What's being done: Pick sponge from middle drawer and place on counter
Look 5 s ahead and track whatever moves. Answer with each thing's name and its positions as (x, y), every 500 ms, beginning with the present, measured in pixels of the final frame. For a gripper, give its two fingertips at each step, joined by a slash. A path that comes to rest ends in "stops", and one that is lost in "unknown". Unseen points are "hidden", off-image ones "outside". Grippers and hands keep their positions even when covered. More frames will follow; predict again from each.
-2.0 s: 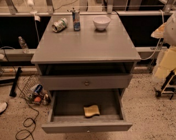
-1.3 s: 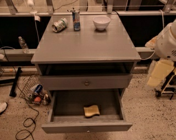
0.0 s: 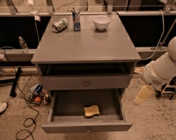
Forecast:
robot gripper with yellow fingers: (134, 71)/(135, 104) (131, 78)/(131, 111) (125, 84)/(125, 115) (120, 87)/(120, 116) (119, 92)/(118, 119) (114, 95)/(113, 120) (110, 96)/(108, 119) (107, 95)/(105, 118) (105, 95)/(102, 117) (102, 96)/(100, 118) (100, 97)/(98, 118)

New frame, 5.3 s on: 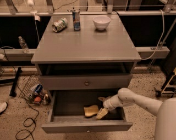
yellow sponge: (92, 111) (92, 111) (91, 111) (91, 112) (91, 112) (93, 108) (95, 106) (97, 105) (97, 104) (95, 101) (93, 98)
robot gripper with yellow fingers: (98, 98)/(97, 119) (96, 99)/(95, 119) (94, 102)/(94, 118) (92, 105)/(92, 116) (92, 106)/(92, 115) (94, 102)/(94, 111) (97, 100)/(96, 109) (99, 98)/(98, 108) (99, 97)/(99, 107) (96, 94)/(97, 105) (94, 90)/(95, 101)

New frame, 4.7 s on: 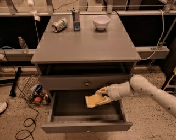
yellow sponge: (94, 100) (93, 97) (92, 93) (89, 87) (86, 81) (87, 78) (87, 69) (87, 58) (88, 50) (90, 45) (91, 44)
robot gripper with yellow fingers: (95, 93)/(96, 104) (94, 89)/(95, 100) (92, 85)/(94, 97) (90, 78)/(93, 90) (86, 72)/(90, 85) (86, 69)/(90, 82) (87, 60)/(90, 74) (87, 49)/(90, 62) (89, 42)/(91, 55) (92, 37)/(92, 49) (93, 32)/(93, 49)

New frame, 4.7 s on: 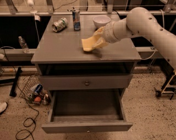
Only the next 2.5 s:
robot gripper with yellow fingers: (93, 35)/(93, 47) (93, 31)/(93, 51) (94, 26)/(94, 54) (98, 21)/(96, 54) (108, 14)/(102, 49) (118, 6)/(108, 43)

